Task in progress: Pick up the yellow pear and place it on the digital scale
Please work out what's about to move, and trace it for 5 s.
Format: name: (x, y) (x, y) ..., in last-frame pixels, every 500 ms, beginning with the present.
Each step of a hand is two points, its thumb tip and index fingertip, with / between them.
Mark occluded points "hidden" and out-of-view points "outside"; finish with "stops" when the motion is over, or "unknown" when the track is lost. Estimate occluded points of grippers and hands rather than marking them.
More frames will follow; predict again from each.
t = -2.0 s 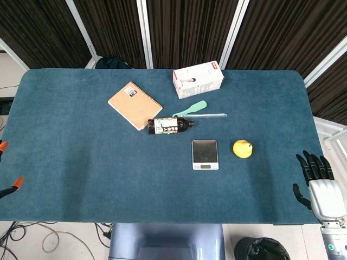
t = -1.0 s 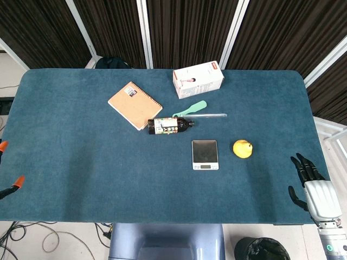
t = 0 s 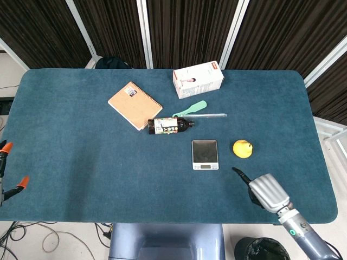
right robot hand: (250, 187)/(233, 168) (228, 188)/(211, 171) (214, 184)/(198, 167) (207, 182)/(192, 165) (206, 182)/(191, 165) (207, 182)/(193, 165) stops

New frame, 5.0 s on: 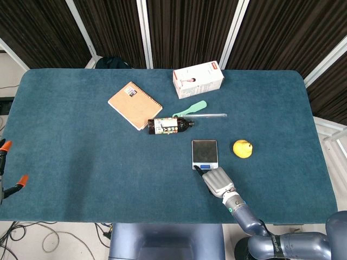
right robot hand: (208, 183)/(194, 166) (209, 170)/(197, 151) (215, 157)/(207, 133) (228, 148)/(222, 122) (237, 146)/(234, 118) (245, 152)/(245, 123) (243, 154)/(246, 127) (239, 154)/(242, 128) (235, 153)/(238, 129) (235, 154)/(235, 133) (231, 153)/(230, 136)

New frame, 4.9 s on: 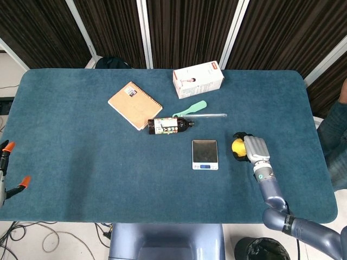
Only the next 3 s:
yellow pear: (241, 147) (224, 148) (206, 147) (204, 149) stops
right robot hand: (234, 152)/(234, 136) (219, 154)/(216, 136) (200, 153)/(197, 136) (197, 155)/(195, 138) (198, 157)/(193, 132) (203, 153)/(198, 124) (233, 147)/(230, 114)

